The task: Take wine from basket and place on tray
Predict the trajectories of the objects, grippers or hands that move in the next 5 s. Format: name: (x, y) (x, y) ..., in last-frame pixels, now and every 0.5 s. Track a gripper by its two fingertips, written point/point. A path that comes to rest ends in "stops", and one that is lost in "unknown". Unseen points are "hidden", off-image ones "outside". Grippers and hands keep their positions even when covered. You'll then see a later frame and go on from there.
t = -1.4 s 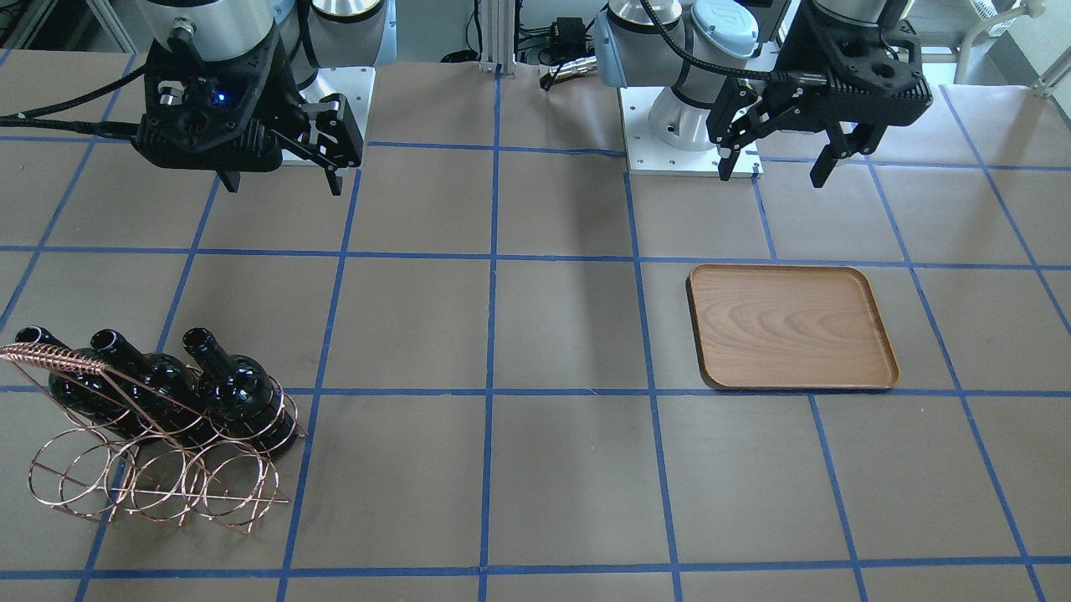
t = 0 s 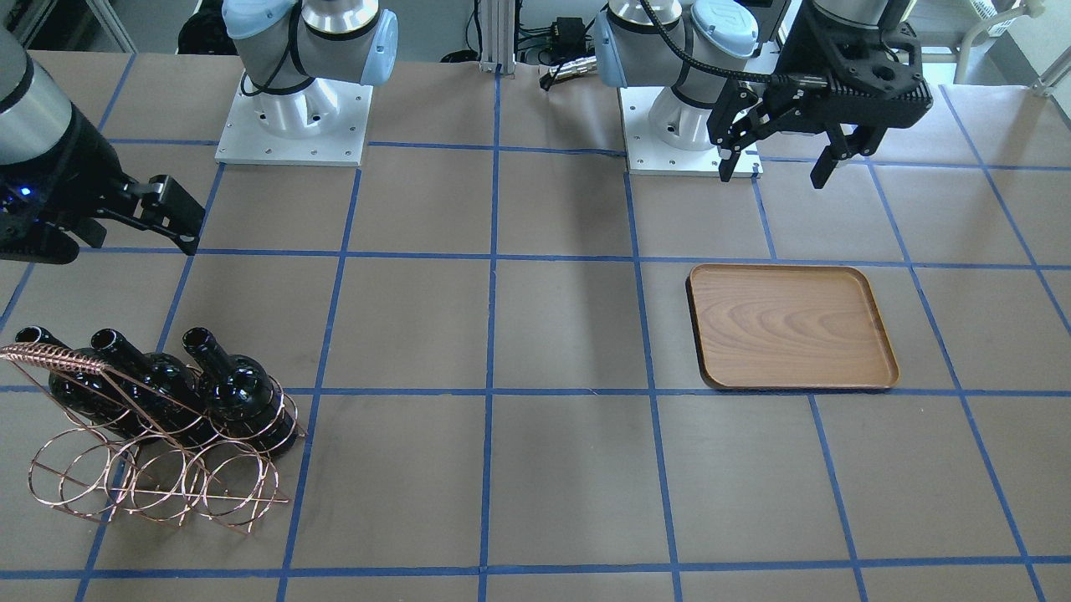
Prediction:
dark wine bottle: (164, 391) (164, 391) (164, 391) (164, 391) (164, 391) (172, 376) (207, 311) (241, 246) (296, 196) (471, 234) (535, 258)
robot's right gripper: (186, 246)/(98, 238) (166, 313)/(81, 306) (161, 336)/(80, 331) (149, 345)/(93, 341) (140, 353)/(94, 350) (131, 350)/(99, 347) (109, 336)/(76, 334) (90, 200)/(53, 196) (289, 118)/(257, 112) (500, 171)/(474, 164) (570, 212)/(546, 205)

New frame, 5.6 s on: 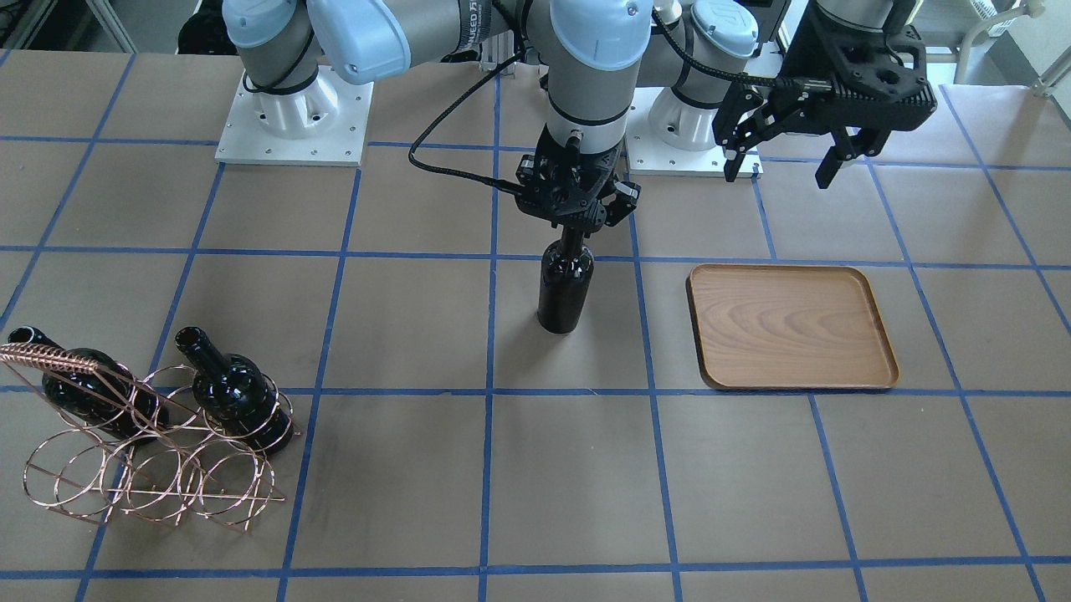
dark wine bottle: (566, 281) (566, 281) (566, 281) (566, 281) (566, 281) (566, 281) (566, 281) (566, 281) (566, 281) (563, 280) (616, 285)
robot's left gripper: (815, 184)/(732, 178) (815, 182)/(731, 177) (812, 179)/(729, 174) (781, 177)/(700, 176) (692, 174)/(611, 168) (635, 197)/(558, 188) (609, 215)/(537, 206) (606, 223)/(537, 214) (598, 232)/(540, 225) (585, 237)/(552, 233) (581, 236)/(557, 233)
robot's right gripper: (583, 231)/(554, 223) (573, 233)/(500, 219) (393, 205)/(305, 203) (294, 186)/(200, 190) (289, 190)/(194, 195) stops

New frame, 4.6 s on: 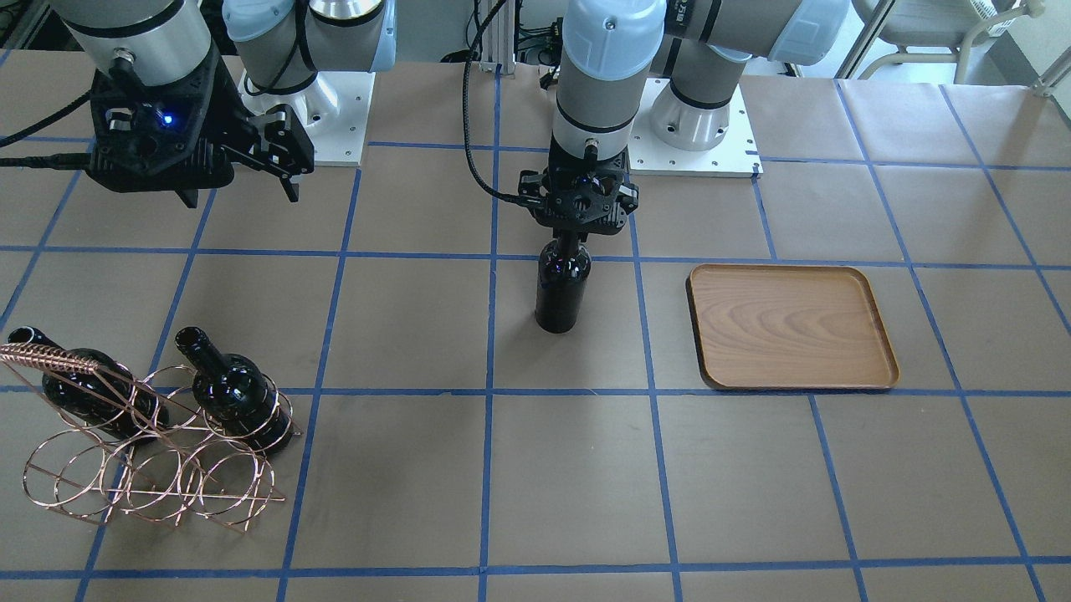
dark wine bottle: (562, 279) (634, 287) (707, 295) (779, 297) (825, 293) (825, 290) (822, 292) stops
robot's left gripper: (579, 237)/(556, 234) (585, 235)/(561, 232) (688, 230)/(660, 228) (853, 245)/(824, 243) (869, 245)/(844, 242) (875, 249)/(851, 247) (878, 254)/(855, 252) (877, 256)/(853, 254) (895, 255)/(851, 252) (931, 231)/(859, 233) (830, 211)/(749, 214)

